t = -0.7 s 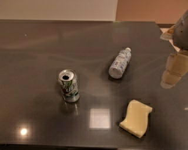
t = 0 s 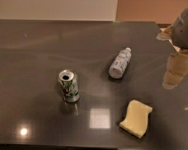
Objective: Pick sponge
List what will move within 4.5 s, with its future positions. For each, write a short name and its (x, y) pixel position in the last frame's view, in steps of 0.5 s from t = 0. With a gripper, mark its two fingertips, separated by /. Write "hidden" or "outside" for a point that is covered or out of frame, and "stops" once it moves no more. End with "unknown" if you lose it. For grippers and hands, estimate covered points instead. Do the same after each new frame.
yellow sponge: (136, 119) (136, 119) (136, 119) (136, 119) (136, 119) (136, 119) (136, 120) (137, 119) (138, 110) (140, 97)
robot gripper: (157, 38)/(167, 88) (148, 54)/(171, 106) (138, 70)/(174, 124) (130, 86)/(176, 140) (125, 96)/(173, 146) (123, 100)/(164, 142) (125, 105)/(155, 135) (129, 107)/(148, 126) (132, 99)/(149, 116) (135, 86)/(151, 104)

